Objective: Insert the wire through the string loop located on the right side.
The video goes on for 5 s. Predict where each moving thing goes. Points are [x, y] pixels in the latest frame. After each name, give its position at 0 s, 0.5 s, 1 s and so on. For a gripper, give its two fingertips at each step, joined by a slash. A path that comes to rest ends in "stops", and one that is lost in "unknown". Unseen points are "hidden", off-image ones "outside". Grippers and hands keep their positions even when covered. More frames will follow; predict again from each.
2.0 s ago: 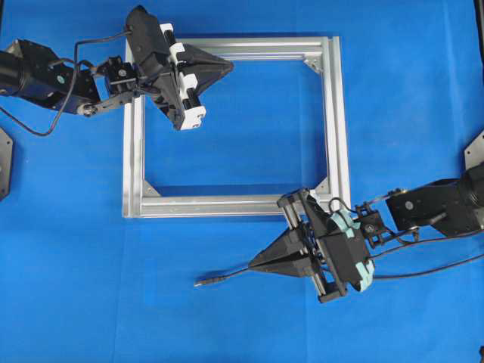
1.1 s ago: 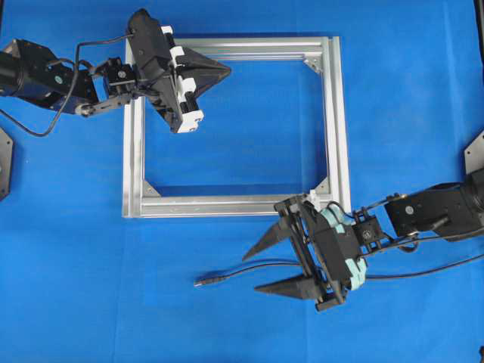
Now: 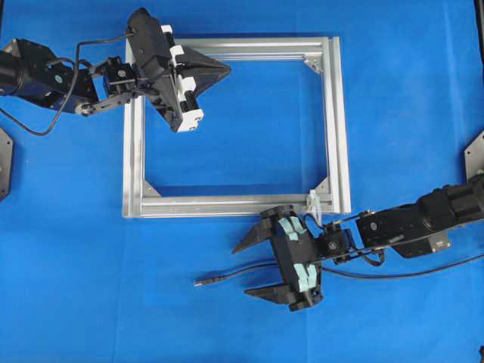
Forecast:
black wire with plug: [339, 273] [339, 273] [339, 273] [339, 273] [340, 272] [346, 267] [354, 259] [362, 252] [387, 236] [402, 225] [402, 218]
robot's right gripper: [236, 296]/[226, 252] [228, 288]/[222, 264] [225, 276]/[225, 275] [229, 276]/[228, 275] [231, 276]/[231, 274] [232, 276]/[231, 274] [232, 276]/[231, 274] [260, 266]/[259, 264] [325, 241]/[325, 240] [358, 231]/[358, 230] [357, 221]/[357, 220]

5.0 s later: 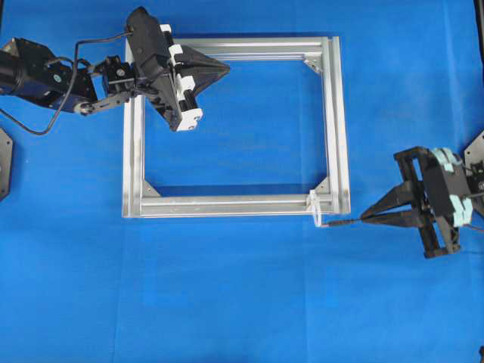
black wire with plug: [402, 218] [402, 206] [402, 201] [402, 201] [402, 201] [401, 201] [395, 204] [389, 207] [383, 209] stops
robot's left gripper: [222, 70]/[223, 73] [222, 70]/[223, 73] [222, 70]/[223, 73] [222, 70]/[223, 73] [222, 69]/[223, 73] [222, 70]/[223, 73] [222, 70]/[223, 73] [222, 70]/[223, 73] [234, 129]/[234, 133] [229, 212]/[228, 216] [256, 212]/[255, 216]
robot's right gripper: [357, 222]/[357, 220] [355, 203]/[354, 202] [355, 203]/[354, 202] [354, 203]/[354, 202] [354, 203]/[354, 201] [352, 203]/[352, 202] [325, 207]/[325, 206] [317, 208]/[316, 207] stops

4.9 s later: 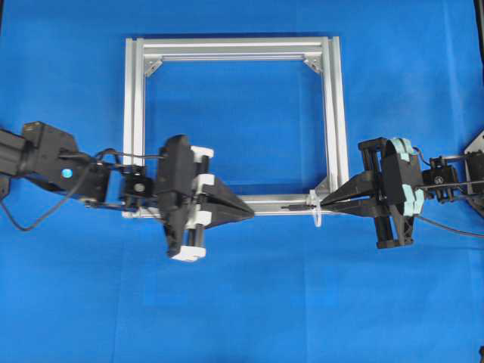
black wire with plug: [383, 209] [383, 209] [383, 209] [383, 209] [383, 209] [383, 209] [383, 209] [383, 209] [383, 209] [383, 209] [366, 211]
robot's left gripper: [245, 213]/[245, 216] [300, 210]/[300, 214] [301, 208]/[301, 219] [301, 187]/[300, 241] [297, 191]/[297, 241] [298, 189]/[298, 239] [297, 189]/[297, 239] [297, 189]/[297, 239] [294, 207]/[294, 215] [295, 207]/[295, 215] [282, 207]/[282, 214]
robot's right gripper: [316, 208]/[316, 207] [316, 208]/[316, 207] [316, 208]/[316, 207] [316, 208]/[316, 207] [316, 208]/[316, 207] [316, 208]/[316, 207] [316, 208]/[316, 207] [316, 208]/[316, 207] [316, 208]/[316, 207] [319, 209]/[318, 205] [323, 233]/[318, 183]

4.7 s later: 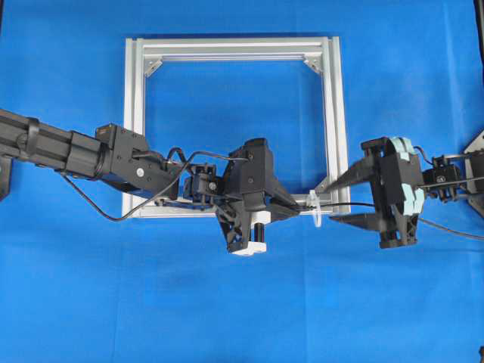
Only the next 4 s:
black wire with plug: [383, 208] [354, 214] [326, 220] [296, 214] [294, 213] stops
robot's left gripper: [293, 207]/[293, 215] [263, 204]/[263, 211] [182, 192]/[181, 200] [115, 187]/[114, 194] [104, 192]/[103, 199] [106, 176]/[99, 216] [104, 169]/[96, 213] stops
robot's right gripper: [322, 221]/[319, 194] [324, 233]/[319, 183] [324, 233]/[319, 183] [325, 233]/[320, 182] [324, 233]/[319, 182] [324, 234]/[318, 182] [330, 231]/[324, 177] stops

